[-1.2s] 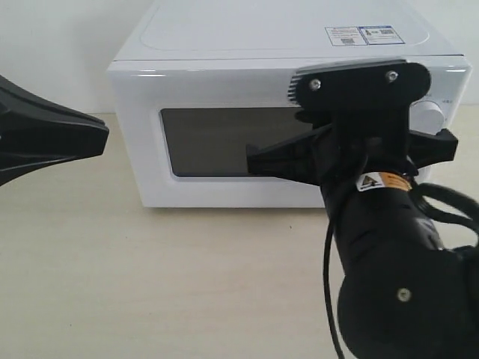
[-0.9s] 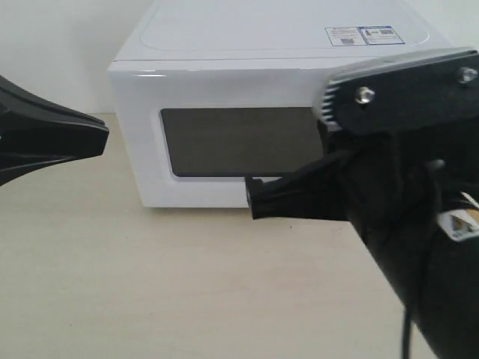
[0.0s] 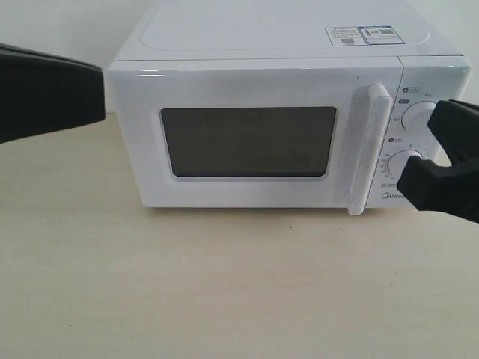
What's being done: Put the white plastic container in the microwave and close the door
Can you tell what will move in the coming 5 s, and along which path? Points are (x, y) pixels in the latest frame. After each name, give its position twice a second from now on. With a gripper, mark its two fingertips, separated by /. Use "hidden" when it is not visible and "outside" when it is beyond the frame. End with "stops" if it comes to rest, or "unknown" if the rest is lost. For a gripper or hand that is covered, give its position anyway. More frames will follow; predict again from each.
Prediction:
robot's left gripper: (112, 92)/(113, 94) (95, 76)/(95, 78) outside outside outside outside outside outside outside outside outside

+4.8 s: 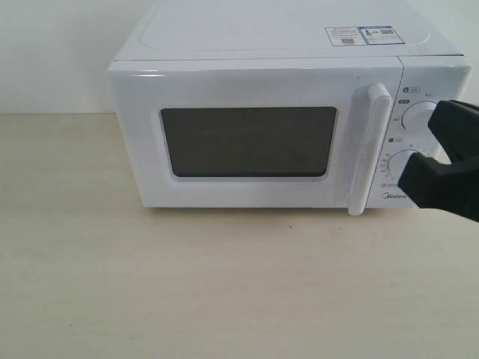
robot's right gripper: (445, 107)/(446, 107) (445, 107)/(446, 107) (460, 103)/(460, 103) outside outside outside outside outside outside stops

